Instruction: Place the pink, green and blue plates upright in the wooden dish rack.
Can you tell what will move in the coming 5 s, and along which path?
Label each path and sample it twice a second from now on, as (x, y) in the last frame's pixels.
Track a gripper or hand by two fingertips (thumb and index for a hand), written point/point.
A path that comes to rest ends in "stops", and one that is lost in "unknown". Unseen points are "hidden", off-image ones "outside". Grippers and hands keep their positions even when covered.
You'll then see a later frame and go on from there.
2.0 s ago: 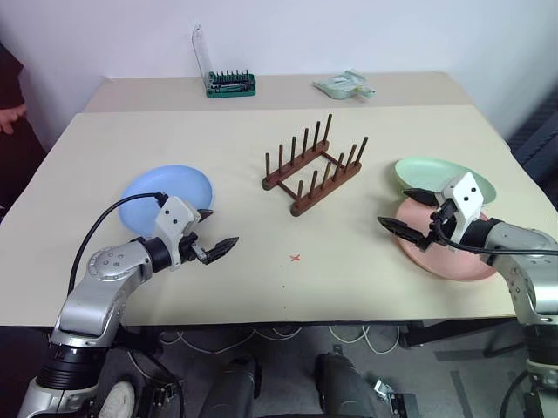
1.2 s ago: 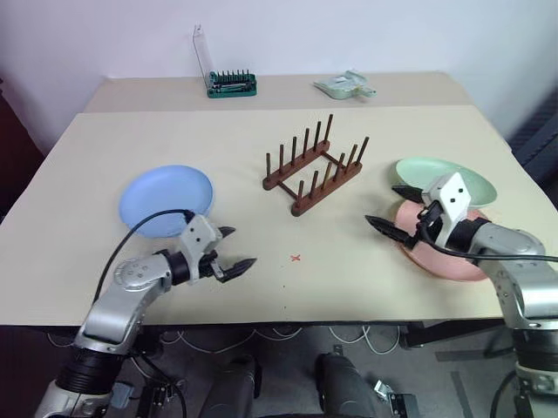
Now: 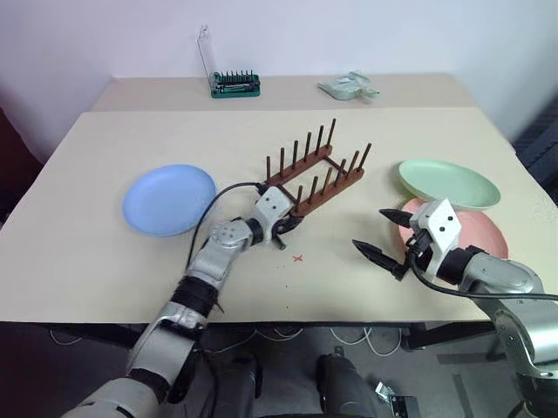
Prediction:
wooden dish rack: (316, 172) (321, 206) (321, 206) (323, 206) (323, 197) (321, 186) (322, 178) stops
pink plate: (450, 238) (450, 238) (450, 238) (450, 238) (450, 238) (450, 238) (450, 238) (446, 241) (441, 246) (424, 255) (441, 118)
green plate: (446, 183) (446, 183) (446, 183) (446, 183) (446, 183) (446, 183) (446, 183) (445, 184) (443, 185) (434, 187) (434, 187)
left gripper: (293, 212)/(303, 218) (278, 232)/(286, 246) (268, 219)/(279, 250) (269, 248)/(275, 262) (281, 231)/(290, 244) (276, 218)/(285, 230) (273, 209)/(282, 220) (282, 218)/(291, 231) (297, 229)/(305, 243) (309, 238)/(315, 253) (304, 232)/(310, 247)
right gripper: (378, 211)/(352, 240) (374, 233)/(351, 265) (375, 233)/(354, 258) (364, 244)/(361, 248) (360, 229)/(357, 233) (359, 217)/(356, 222) (363, 208)/(359, 212) (392, 228)/(388, 233) (406, 255)/(402, 260) (411, 282)/(405, 289) (440, 135)/(425, 143)

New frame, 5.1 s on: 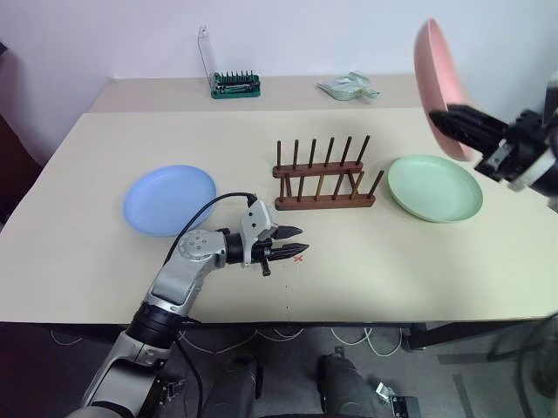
pink plate: (445, 91) (389, 84) (381, 104) (373, 127) (369, 142) stops
green plate: (434, 187) (434, 187) (434, 187) (434, 187) (432, 187) (431, 185) (441, 183) (500, 40) (401, 63) (329, 109) (329, 121)
right gripper: (446, 105)/(429, 114) (410, 80)/(400, 82) (403, 86)/(395, 88) (395, 96)/(388, 98) (409, 131)/(398, 140) (440, 195)/(424, 215) (432, 207)/(427, 214) (462, 85)/(453, 91) (389, 88)/(379, 94) (340, 111)/(327, 114) (340, 114)/(328, 116)

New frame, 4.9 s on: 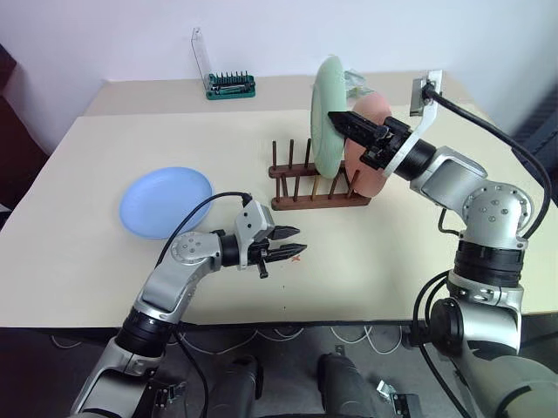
pink plate: (369, 145) (375, 145) (370, 145) (384, 148) stops
green plate: (329, 117) (329, 140) stops
blue plate: (167, 201) (167, 201) (167, 201) (167, 201) (167, 201) (167, 201) (167, 201) (162, 201) (153, 111) (190, 84) (221, 79)
left gripper: (300, 231)/(307, 246) (292, 212)/(301, 226) (261, 206)/(271, 218) (265, 206)/(275, 218) (238, 192)/(253, 203) (166, 168)/(192, 175) (98, 209)/(119, 204) (117, 214)/(125, 212) (91, 111)/(99, 109) (121, 84)/(128, 80) (150, 80)/(157, 76)
right gripper: (340, 111)/(328, 113) (341, 126)/(330, 129) (336, 124)/(323, 126) (351, 105)/(328, 110) (345, 91)/(324, 100) (308, 121)/(305, 130) (295, 112)/(278, 167) (296, 125)/(281, 178) (285, 131)/(273, 183) (260, 131)/(259, 166) (242, 138)/(249, 153)
human hand: outside (1, 129)/(6, 138) (6, 123)/(17, 136) (2, 124)/(12, 137) (2, 119)/(10, 131) (4, 110)/(13, 123) (5, 108)/(16, 120) (3, 110)/(13, 123) stops

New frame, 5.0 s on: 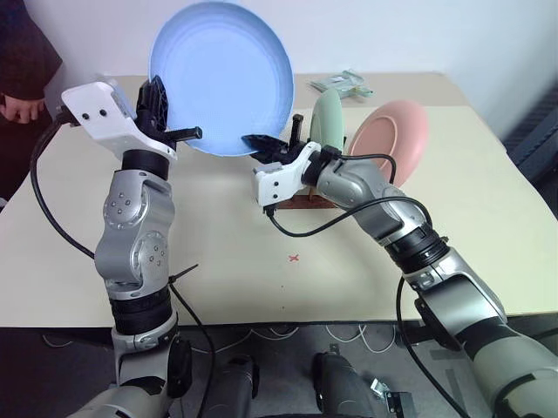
pink plate: (387, 148) (387, 148) (387, 148) (384, 148) (381, 147) (379, 147) (379, 147) (379, 147) (379, 147) (366, 145) (362, 145)
blue plate: (221, 79) (222, 98) (226, 60) (247, 92) (269, 124) (279, 148) stops
left gripper: (150, 80)/(157, 76) (58, 104)/(92, 67) (160, 181)/(200, 193) (183, 189)/(219, 204) (205, 196)/(239, 214) (214, 199)/(247, 218) (215, 198)/(248, 217) (221, 195)/(253, 215) (258, 216)/(284, 242) (255, 214)/(282, 240) (238, 198)/(267, 224)
right gripper: (242, 138)/(249, 153) (238, 152)/(245, 164) (237, 113)/(219, 120) (256, 123)/(238, 127) (276, 133)/(258, 135) (288, 142)/(260, 143) (290, 125)/(262, 136) (372, 71)/(361, 80) (431, 138)/(428, 143) (393, 137)/(391, 142) (430, 164)/(427, 169)

